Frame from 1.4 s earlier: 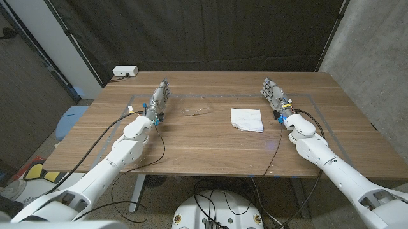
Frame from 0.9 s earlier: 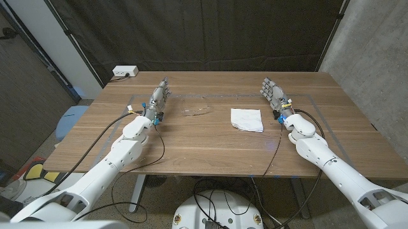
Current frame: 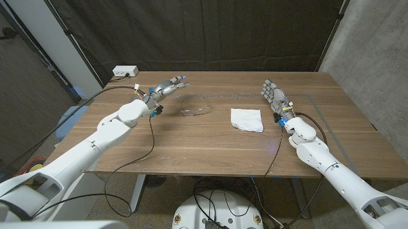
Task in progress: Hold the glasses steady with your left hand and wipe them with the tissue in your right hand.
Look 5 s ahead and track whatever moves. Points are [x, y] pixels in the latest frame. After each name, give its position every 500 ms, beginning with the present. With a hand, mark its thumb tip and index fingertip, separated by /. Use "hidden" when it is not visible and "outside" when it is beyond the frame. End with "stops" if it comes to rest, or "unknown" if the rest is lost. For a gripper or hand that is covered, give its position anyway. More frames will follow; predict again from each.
left robot hand: [189, 84]/[186, 76] [190, 89]/[188, 80] [190, 93]/[190, 84] [190, 97]/[191, 88] [190, 101]/[192, 93] [190, 105]/[193, 99] [194, 108]/[197, 102] [195, 110]/[199, 104] stops

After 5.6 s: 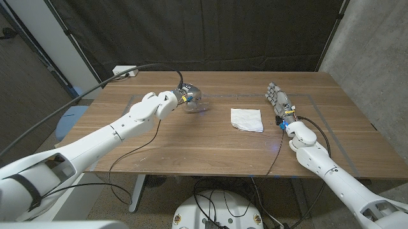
clear glasses: [196, 103] [196, 94] [198, 90] [200, 90] [203, 89] [205, 86] [206, 84] [206, 81] [204, 79] stops
left robot hand: [196, 107]/[198, 104] [198, 98]/[200, 94] [200, 94]/[201, 90] [201, 91]/[204, 88] [204, 88]/[207, 86] [206, 84]/[209, 82] [205, 81]/[209, 79] [204, 78]/[208, 76] [202, 75]/[207, 73] [200, 72]/[206, 71] [199, 71]/[205, 70]
right robot hand: [273, 91]/[271, 83] [273, 91]/[271, 83] [272, 92]/[268, 84] [269, 95]/[262, 86] [256, 97]/[257, 90] [248, 102]/[254, 95] [244, 106]/[253, 98] [242, 111]/[252, 102] [242, 116]/[252, 106] [244, 120]/[252, 112] [246, 119]/[251, 115]

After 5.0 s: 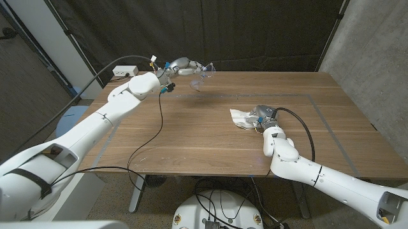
clear glasses: [202, 77] [203, 78] [204, 78] [205, 80] [207, 80] [210, 81] [215, 81] [220, 79] [224, 79] stops
white tissue: [246, 119] [246, 114] [247, 109] [254, 92] [261, 81] [259, 74] [255, 73] [248, 75] [242, 77] [237, 78] [232, 78]
left robot hand: [199, 71]/[205, 70] [200, 72]/[206, 71] [201, 72]/[206, 71] [202, 74]/[208, 73] [203, 74]/[209, 74] [207, 75]/[212, 74] [212, 74]/[218, 74] [219, 73]/[224, 74] [223, 73]/[228, 73] [225, 74]/[230, 75] [226, 75]/[231, 75]
right robot hand: [246, 119]/[251, 115] [248, 115]/[252, 111] [250, 110]/[252, 106] [258, 94]/[260, 91] [264, 84]/[265, 81] [263, 77]/[266, 74] [259, 76]/[261, 74] [252, 78]/[254, 75] [245, 80]/[248, 76] [240, 81]/[242, 77] [233, 82]/[237, 77]

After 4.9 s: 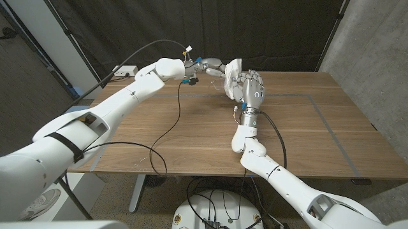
clear glasses: [225, 81] hidden hidden hidden [227, 82] [227, 86] [227, 90] [228, 94] [224, 92] [219, 90] [218, 96]
white tissue: [233, 78] [227, 78] [224, 78] [224, 78] [230, 77] [238, 75] [246, 73] [255, 72] [262, 71] [263, 73] [259, 79]
left robot hand: [226, 75]/[231, 75] [225, 75]/[230, 75] [225, 76]/[230, 76] [225, 76]/[230, 75] [226, 75]/[232, 74] [227, 76]/[233, 76] [229, 78]/[234, 78] [229, 80]/[235, 81] [226, 78]/[231, 78] [223, 77]/[227, 70] [219, 75]/[222, 65]
right robot hand: [235, 81]/[238, 77] [228, 82]/[231, 76] [226, 83]/[229, 77] [226, 83]/[229, 76] [232, 84]/[235, 76] [239, 83]/[243, 76] [247, 81]/[251, 76] [256, 80]/[259, 76] [263, 79]/[266, 76] [264, 80]/[267, 76] [261, 85]/[265, 80]

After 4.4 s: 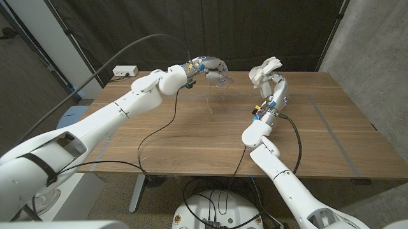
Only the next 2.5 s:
clear glasses: [219, 89] [218, 95] [217, 101] [215, 106] stops
white tissue: [263, 71] [260, 78] [256, 84] [252, 90] [250, 106] [251, 113]
left robot hand: [224, 77]/[228, 71] [220, 76]/[223, 66] [216, 74]/[219, 61] [212, 73]/[215, 55] [211, 74]/[212, 53] [208, 73]/[207, 53]
right robot hand: [265, 79]/[268, 76] [261, 84]/[265, 80] [258, 89]/[263, 83] [255, 94]/[261, 87] [253, 97]/[260, 89] [255, 98]/[262, 90]

